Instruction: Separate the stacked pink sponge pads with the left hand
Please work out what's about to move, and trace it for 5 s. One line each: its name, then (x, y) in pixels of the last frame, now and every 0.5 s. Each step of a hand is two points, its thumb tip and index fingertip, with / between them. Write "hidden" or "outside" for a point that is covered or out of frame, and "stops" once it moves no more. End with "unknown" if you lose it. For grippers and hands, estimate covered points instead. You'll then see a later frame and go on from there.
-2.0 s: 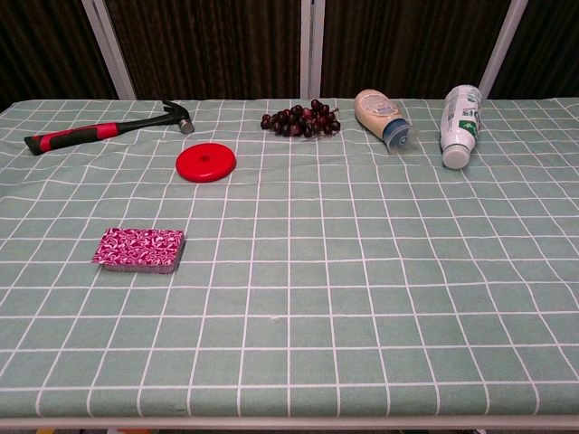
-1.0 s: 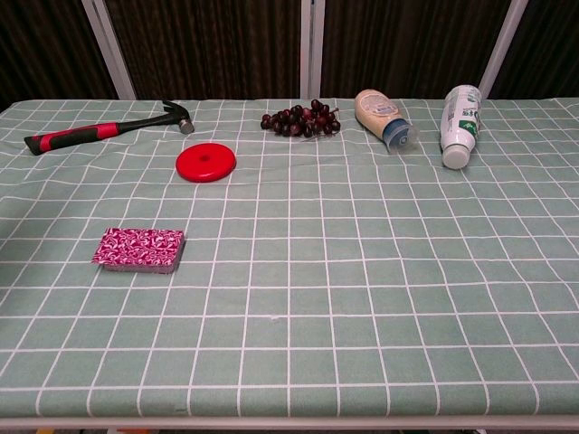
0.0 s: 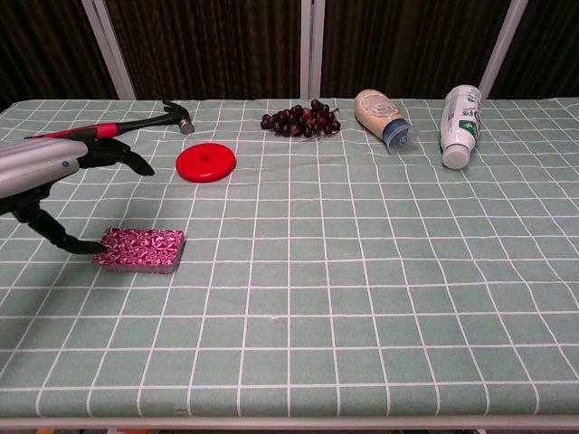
pink patterned pad: (139, 247) (139, 247) (139, 247) (139, 247) (139, 247) (140, 246) (141, 242) (137, 235) (113, 217) (99, 209) (96, 207)
left robot hand: (106, 248)/(153, 174) (125, 262)/(167, 202) (123, 271)/(162, 216) (122, 276)/(158, 221) (128, 269)/(161, 218) (135, 269)/(165, 221) (137, 263)/(162, 219) (134, 255)/(155, 213) (109, 234)/(128, 192) (87, 213)/(110, 161) (97, 215)/(117, 161)

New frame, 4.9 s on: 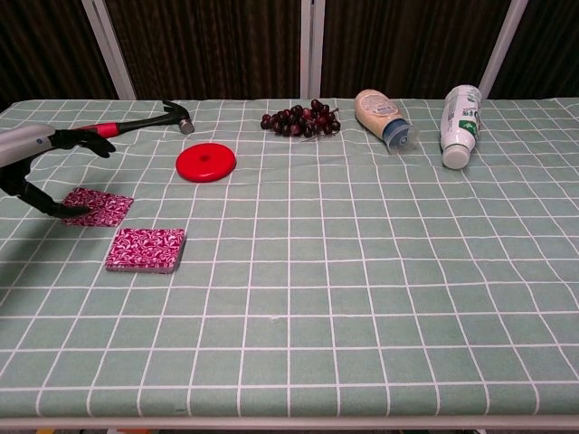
pink patterned pad: (146, 249) (146, 249) (146, 249) (146, 249) (146, 249) (146, 249) (146, 249) (145, 250) (145, 247) (147, 244) (158, 217)
left robot hand: (90, 210)/(109, 156) (122, 236)/(147, 181) (144, 266)/(165, 212) (141, 270)/(160, 222) (141, 272)/(157, 227) (141, 269)/(156, 229) (142, 269)/(155, 231) (143, 270)/(154, 233) (143, 267)/(151, 231) (145, 264)/(151, 228) (157, 236)/(162, 202)

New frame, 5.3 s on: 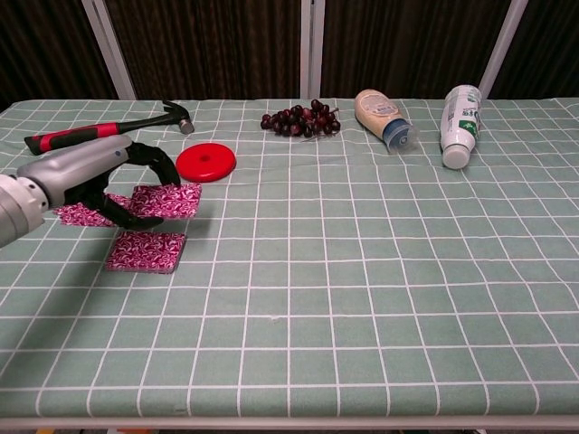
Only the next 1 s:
pink patterned pad: (165, 201) (199, 204) (205, 211)
left robot hand: (164, 220)/(169, 187) (192, 211)/(203, 159) (134, 207)/(151, 142)

